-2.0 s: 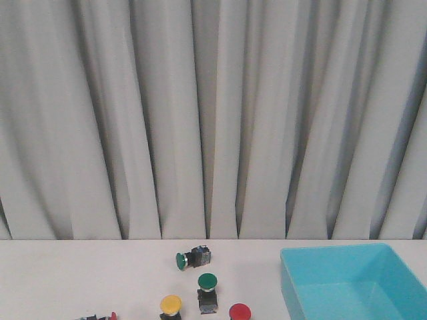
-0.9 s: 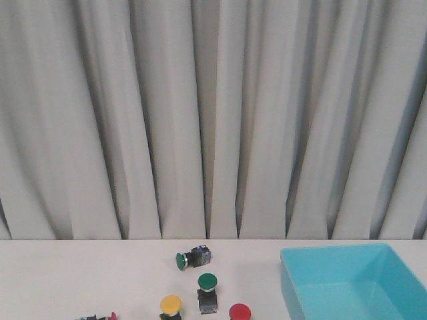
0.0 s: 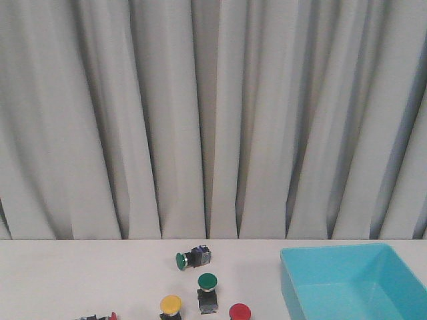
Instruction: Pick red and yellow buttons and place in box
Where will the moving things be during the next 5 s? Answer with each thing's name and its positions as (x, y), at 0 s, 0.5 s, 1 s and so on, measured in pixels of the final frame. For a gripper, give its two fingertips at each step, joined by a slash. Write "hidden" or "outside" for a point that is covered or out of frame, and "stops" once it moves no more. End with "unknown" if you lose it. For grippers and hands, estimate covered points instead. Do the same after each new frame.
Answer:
red push button: (240, 315) (240, 315) (240, 315) (240, 315) (240, 315) hidden hidden hidden hidden hidden (235, 290)
robot's left gripper: outside outside outside outside (194, 288)/outside (226, 284)/(246, 309) (226, 299)/outside (233, 308)/outside (236, 314)/outside (236, 317)/outside (231, 270)/(245, 282)

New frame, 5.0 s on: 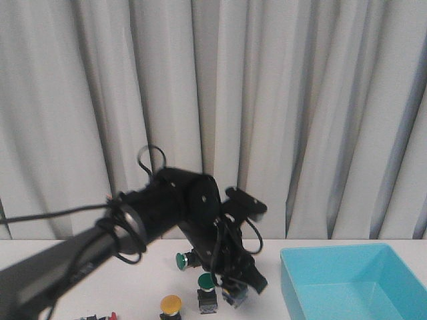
red push button: (235, 290) (222, 279) hidden hidden hidden hidden hidden hidden hidden hidden hidden
robot's left gripper: (230, 269)/(244, 280) (203, 257)/(219, 269) outside outside outside outside outside outside outside outside (137, 315)/outside

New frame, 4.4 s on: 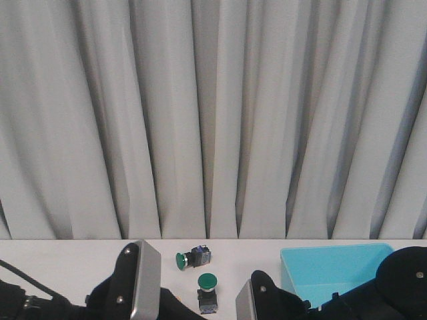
red push button: hidden hidden hidden (419, 283) (389, 280) (366, 317) hidden hidden hidden hidden hidden
robot's left gripper: outside outside (103, 305)/outside (101, 306)/outside (101, 306)/outside (101, 306)/outside (101, 306)/outside (101, 305)/outside (101, 305)/outside (103, 305)/outside (141, 292)/(159, 317)
robot's right gripper: outside outside outside/(366, 316) (414, 317)/outside (385, 307)/(401, 304) outside outside outside (379, 311)/(402, 304) outside outside

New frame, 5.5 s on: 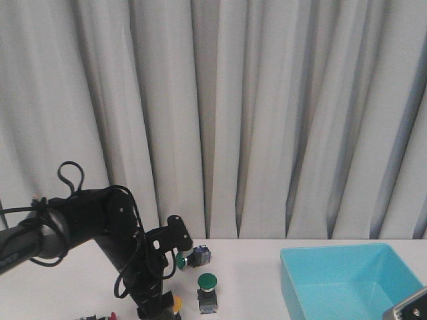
yellow push button: (171, 311) (171, 311) (171, 311) (171, 311) (158, 297) (127, 294) (101, 309) hidden hidden hidden hidden
robot's left gripper: (158, 287)/(168, 316) (167, 302)/outside (168, 311)/outside (169, 314)/outside (161, 287)/(171, 298) (116, 289)/(129, 302) outside outside outside outside outside

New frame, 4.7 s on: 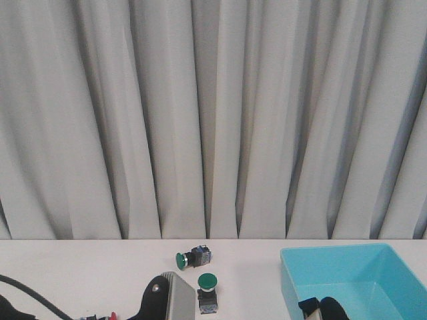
yellow push button: hidden hidden hidden hidden (329, 292) (366, 297) (354, 309) (346, 317) hidden hidden hidden
robot's left gripper: outside outside outside outside (198, 302)/outside (197, 300)/outside (200, 307)/outside (200, 307)/outside (200, 307)/outside (200, 307)/outside (196, 301)/outside
robot's right gripper: outside outside outside outside outside/(346, 318) outside outside outside outside (376, 304)/(401, 299) outside

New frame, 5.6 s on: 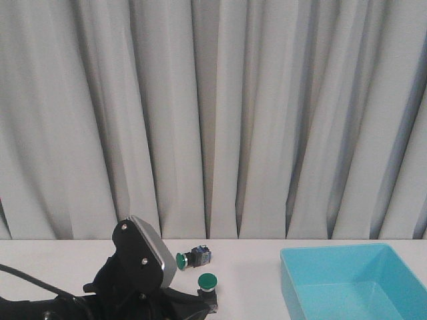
robot's left gripper: (199, 305)/(201, 309) (200, 307)/(200, 307) (135, 298)/(135, 298) outside outside outside stops

